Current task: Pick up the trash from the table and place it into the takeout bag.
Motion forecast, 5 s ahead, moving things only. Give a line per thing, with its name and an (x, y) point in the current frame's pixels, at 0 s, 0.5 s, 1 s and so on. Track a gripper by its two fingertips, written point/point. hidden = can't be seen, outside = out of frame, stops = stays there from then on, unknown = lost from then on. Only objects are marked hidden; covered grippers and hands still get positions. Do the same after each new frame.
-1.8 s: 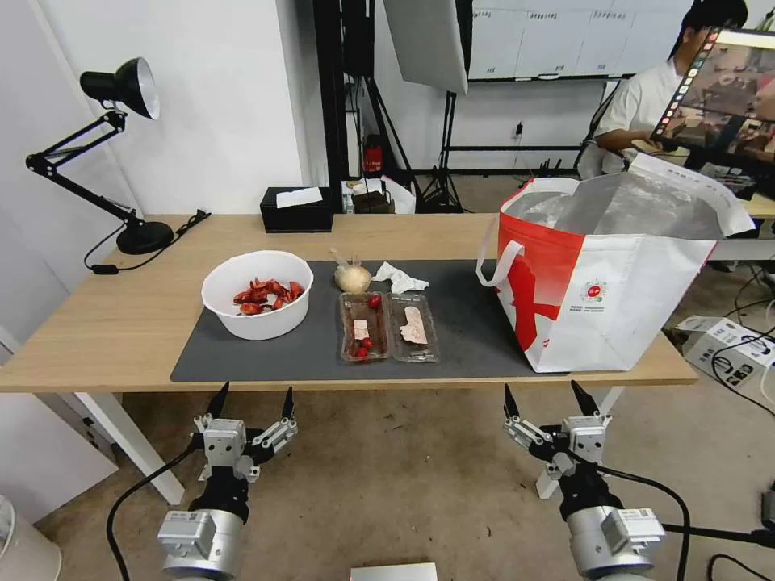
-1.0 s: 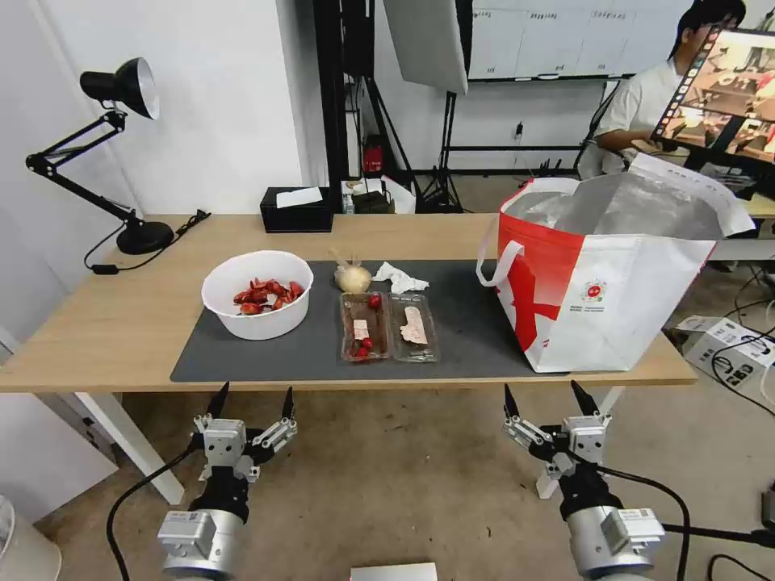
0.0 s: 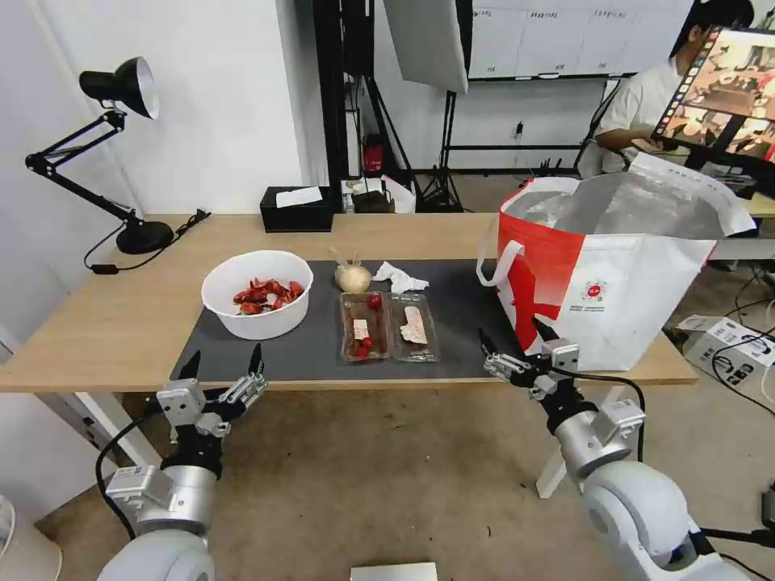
robot's left gripper: (196, 355)/(258, 345) (210, 375)/(269, 366) (219, 386)/(276, 377) (219, 386)/(277, 378) (215, 385)/(273, 378) (210, 389)/(267, 380) (205, 395)/(263, 386) (203, 401)/(259, 390) stops
robot's right gripper: (535, 320)/(481, 329) (527, 340)/(476, 347) (517, 349)/(467, 356) (501, 345)/(452, 352) (454, 357)/(436, 320) (447, 364)/(434, 321) (439, 367)/(422, 325) (427, 372)/(408, 331) (415, 370)/(397, 329) (410, 367)/(393, 325) (410, 361)/(393, 320)

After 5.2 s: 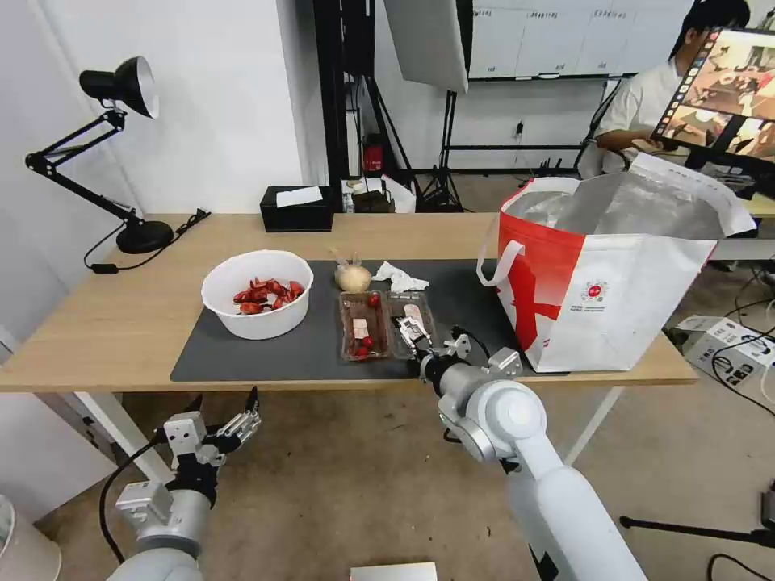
clear plastic clamshell food box: (387, 326) (387, 324) (384, 321) (380, 316) (377, 312) (363, 315) (358, 318) stops
robot's left gripper: (199, 398)/(255, 388) (197, 397)/(254, 387) (197, 397)/(254, 387) (196, 398)/(253, 387) (192, 398)/(250, 387) (191, 397)/(249, 386) (190, 398)/(248, 387) (188, 395)/(246, 385) (187, 387)/(246, 377) stops
robot's right gripper: (410, 360)/(393, 319) (409, 359)/(392, 319) (408, 353)/(391, 313) (413, 332)/(391, 298) (413, 312)/(383, 285) (378, 313)/(347, 284) (356, 338)/(324, 308) (362, 303)/(328, 277) (375, 241)/(347, 254) (343, 271)/(338, 275) (342, 292)/(342, 292)

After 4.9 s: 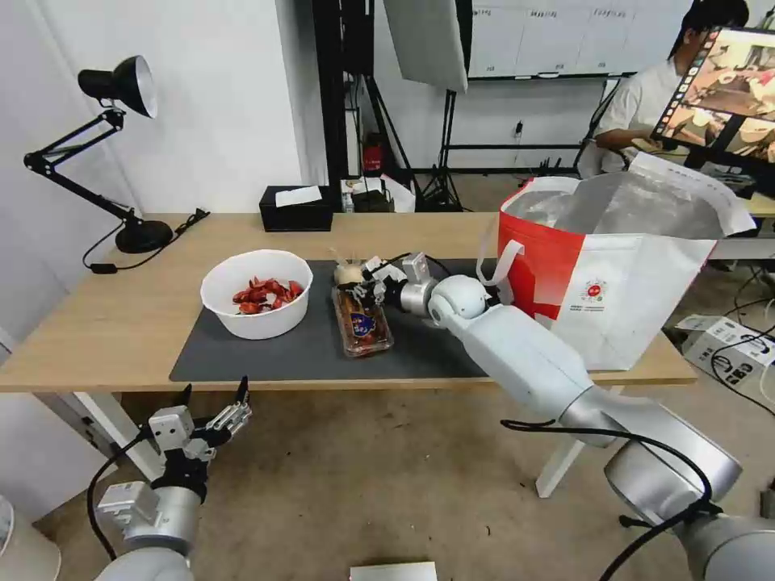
robot's left gripper: (188, 388)/(246, 378) (190, 386)/(248, 376) (209, 356)/(262, 349) (293, 339)/(318, 318) (317, 336)/(339, 313) (325, 339)/(351, 317) (322, 332)/(351, 311) (326, 335)/(356, 315) (331, 338)/(360, 317) (335, 336)/(364, 316) (348, 332)/(360, 324)
robot's right gripper: (341, 289)/(341, 289) (347, 292)/(347, 292) (347, 271)/(347, 271) (340, 275)/(340, 275) (346, 276)/(346, 276) (347, 277)/(347, 278) (344, 279)/(344, 279) (349, 284)/(349, 284) stops

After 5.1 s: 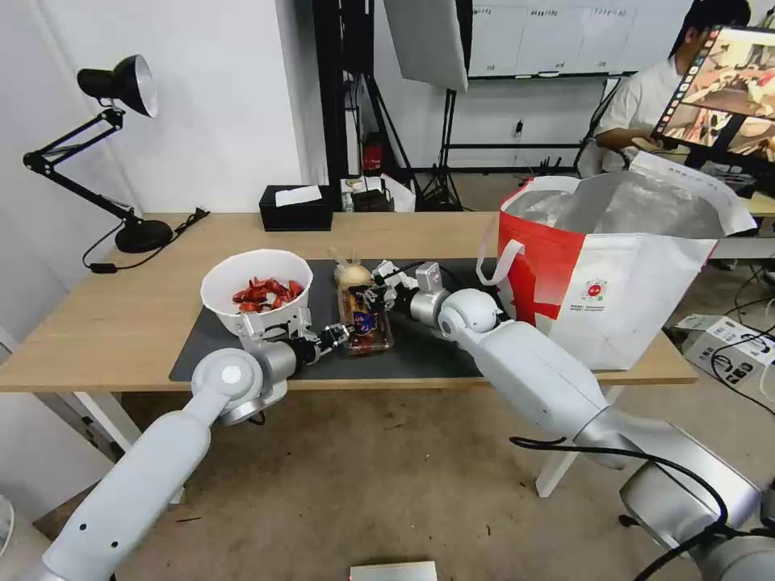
clear plastic clamshell food box: (364, 320) (361, 318) (354, 304) (346, 277) (372, 203) (452, 156) (532, 138) (584, 149) (609, 163) hidden hidden
robot's left gripper: (350, 332)/(359, 326) (352, 330)/(352, 330) (348, 318)/(348, 317) (332, 286)/(332, 286) (357, 216)/(357, 216) (443, 172)/(443, 172) (522, 153)/(522, 153) (559, 162)/(559, 162) (575, 190)/(581, 193) (561, 181)/(600, 191) (454, 188)/(503, 200)
robot's right gripper: (351, 289)/(351, 289) (352, 285)/(352, 286) (369, 251)/(368, 251) (465, 302)/(459, 303) (519, 388)/(484, 397) (528, 428)/(471, 440) (531, 421)/(474, 434) (533, 418)/(477, 432) (535, 418)/(480, 431) (527, 415)/(473, 428) (529, 406)/(474, 421)

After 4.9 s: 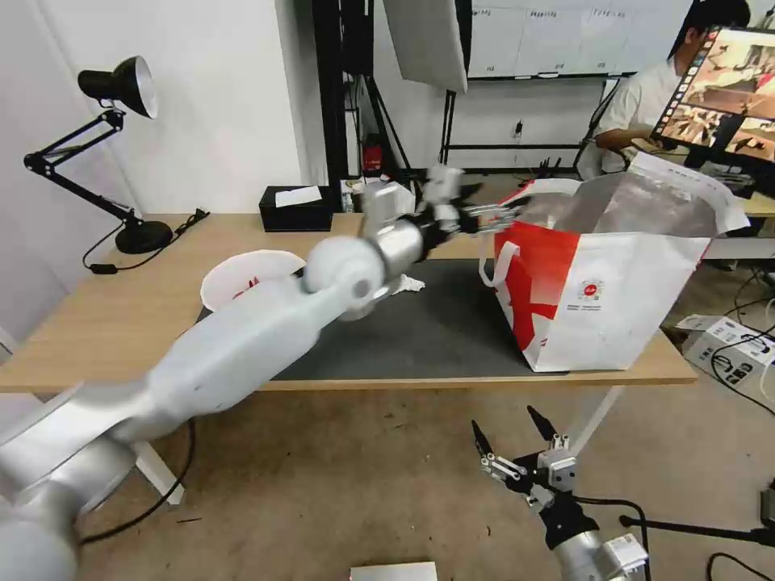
robot's left gripper: (474, 186)/(525, 199) (349, 220)/(395, 231) (300, 282)/(348, 294) (263, 355)/(313, 368) (252, 368)/(302, 379) (249, 375)/(300, 386) (241, 376)/(292, 386) (238, 378)/(289, 387) stops
robot's right gripper: (530, 409)/(475, 423) (520, 399)/(466, 415) (532, 394)/(476, 410) (538, 393)/(482, 408) (531, 398)/(475, 414) (513, 378)/(459, 397) (472, 298)/(424, 320) (443, 269)/(399, 276) (426, 257)/(385, 262) (418, 265)/(379, 269) (415, 272)/(377, 278)

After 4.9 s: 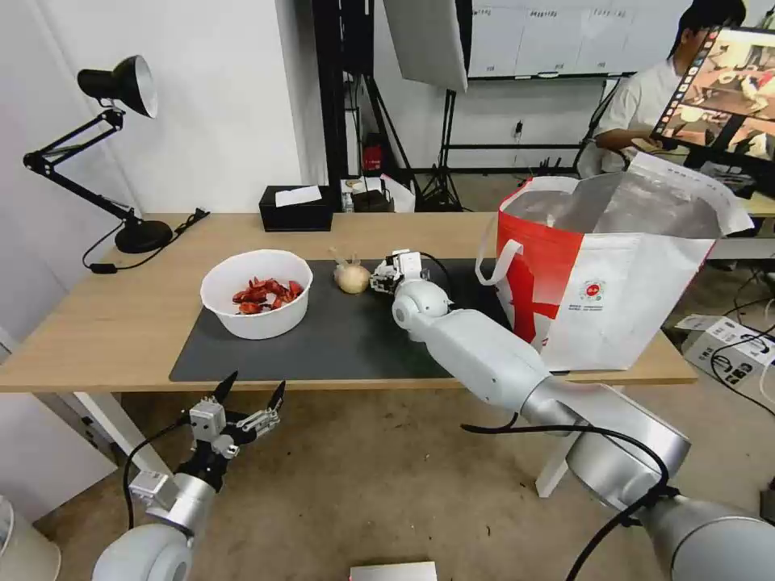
crumpled white tissue: (398, 278) (396, 277) (396, 273) (403, 254) (483, 176) (551, 137) (564, 160) hidden hidden hidden hidden
robot's left gripper: (235, 375)/(285, 383) (235, 374)/(285, 383) (235, 374)/(285, 382) (236, 374)/(286, 382) (239, 374)/(289, 381) (246, 374)/(296, 382) (248, 372)/(298, 380) (245, 365)/(296, 374) (243, 361)/(293, 370) (236, 369)/(288, 377) (247, 387)/(297, 397)
robot's right gripper: (416, 271)/(377, 276) (405, 279)/(381, 283) (397, 278)/(394, 279) (400, 263)/(399, 263) (468, 190)/(468, 190) (570, 144)/(570, 144) (583, 177)/(567, 176) (602, 184)/(549, 182) (545, 198)/(489, 205) (525, 310)/(474, 332) (517, 386)/(468, 407)

